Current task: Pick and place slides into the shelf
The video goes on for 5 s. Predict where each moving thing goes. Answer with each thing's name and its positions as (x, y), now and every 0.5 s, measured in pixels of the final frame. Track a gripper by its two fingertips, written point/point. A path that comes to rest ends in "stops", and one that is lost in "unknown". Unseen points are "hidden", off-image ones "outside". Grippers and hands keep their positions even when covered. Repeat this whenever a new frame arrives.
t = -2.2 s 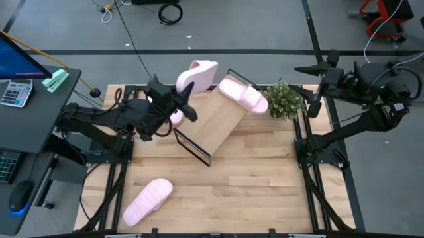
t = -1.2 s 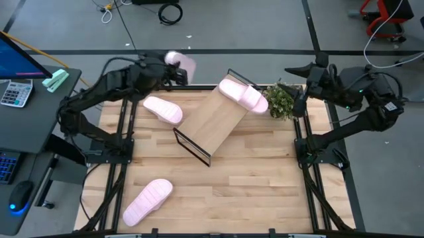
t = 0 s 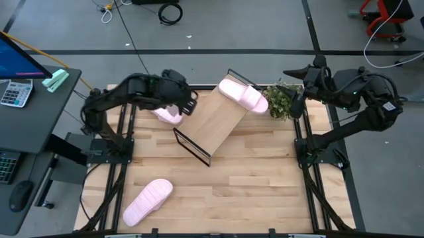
pink slide sandal: (170, 101) (182, 110) hidden hidden hidden (198, 127) (201, 129) (204, 131) stops
wooden shelf with black metal frame: (217, 118) (217, 118) (217, 118) (218, 119) (219, 119) (221, 120) (222, 121) stops
robot's left gripper: (181, 91)/(184, 93) (194, 105)/(197, 107) (196, 112)/(199, 114) (199, 118)/(202, 121) (207, 127)/(210, 130) (209, 128)/(214, 133) (216, 133)/(223, 139) (218, 136)/(227, 143) (223, 140)/(232, 148) (223, 139)/(232, 148) (222, 141)/(233, 151)

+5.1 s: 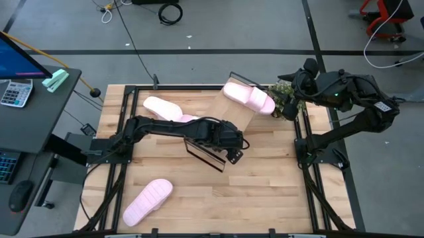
robot's left gripper: (223, 141)/(234, 151) (222, 133)/(233, 143) (204, 109)/(215, 118) (220, 148)/(222, 158) (224, 179)/(226, 188) (218, 202)/(219, 207) (202, 212)/(202, 215) (183, 186)/(182, 187) (173, 153)/(172, 156) (175, 155)/(174, 160) (176, 155)/(175, 162)
robot's right gripper: (271, 91)/(278, 78) (271, 91)/(278, 78) (274, 90)/(281, 77) (274, 92)/(280, 79) (271, 115)/(271, 101) (265, 141)/(261, 128) (238, 147)/(236, 134) (221, 153)/(222, 141) (214, 143)/(216, 131) stops

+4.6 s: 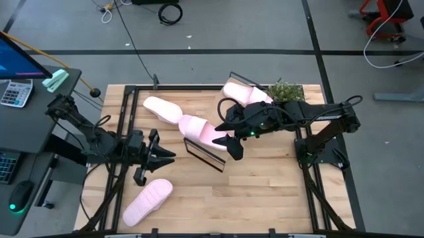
robot's left gripper: (176, 155)/(175, 161) (177, 154)/(175, 161) (170, 133)/(172, 141) (159, 125)/(163, 133) (160, 124)/(164, 133) (160, 110)/(165, 118) (161, 104)/(165, 113) (165, 109)/(168, 121) (163, 107)/(168, 120) (162, 104)/(167, 117) (159, 110)/(163, 123)
robot's right gripper: (213, 142)/(215, 130) (213, 142)/(215, 130) (213, 142)/(215, 130) (213, 142)/(215, 130) (213, 141)/(215, 130) (214, 143)/(216, 131) (222, 149)/(222, 137) (233, 148)/(232, 135) (247, 132)/(246, 119) (245, 127)/(245, 115) (242, 124)/(242, 112)

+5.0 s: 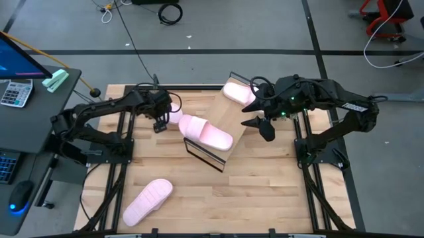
robot's left gripper: (159, 110)/(163, 123) (168, 111)/(170, 124) (173, 111)/(173, 124) (174, 112)/(174, 126) (173, 114)/(174, 127) (172, 114)/(174, 127) (173, 114)/(174, 127) (173, 115)/(174, 127) (172, 117)/(173, 121) (173, 111)/(173, 112) (165, 112)/(166, 115)

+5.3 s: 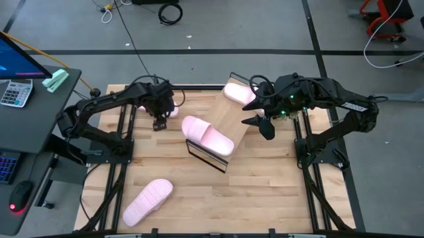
pink slide sandal: (157, 106) (157, 106) (157, 106) (157, 105) (155, 102) hidden hidden (178, 67) (188, 73) (200, 78) (216, 85)
robot's left gripper: (163, 114)/(165, 123) (164, 111)/(165, 123) (172, 108)/(173, 121) (172, 107)/(175, 119) (172, 110)/(172, 112) (172, 89)/(173, 91) (161, 44)/(163, 46) (170, 50)/(172, 50) (179, 57)/(180, 57) (186, 58)/(188, 59) (205, 69)/(206, 69)
robot's right gripper: (242, 122)/(243, 110) (242, 122)/(243, 110) (242, 122)/(243, 110) (242, 120)/(243, 108) (242, 120)/(243, 108) (242, 119)/(243, 107) (242, 119)/(243, 107) (242, 118)/(243, 106) (241, 110)/(242, 99) (242, 110)/(242, 99) (248, 107)/(249, 97)

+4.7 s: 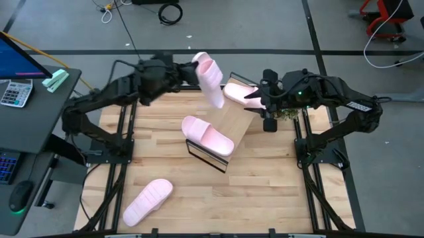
pink slide sandal: (209, 79) (220, 89) (238, 99) (221, 102) (216, 108) (216, 111) (218, 115) stops
robot's left gripper: (195, 61)/(197, 61) (205, 72)/(207, 72) (217, 87)/(218, 86) (203, 90)/(203, 90) (196, 95)/(197, 94) (196, 100)/(197, 99) (197, 105)/(198, 105) (194, 107)/(195, 107) (194, 106)/(195, 105) (193, 111)/(197, 110) (192, 111)/(197, 109)
robot's right gripper: (244, 109)/(244, 98) (251, 106)/(251, 96) (253, 107)/(253, 96) (253, 107)/(253, 96) (253, 107)/(253, 96) (253, 107)/(253, 96) (253, 107)/(253, 96) (253, 107)/(253, 96) (253, 107)/(253, 96) (253, 107)/(253, 96) (255, 114)/(255, 104)

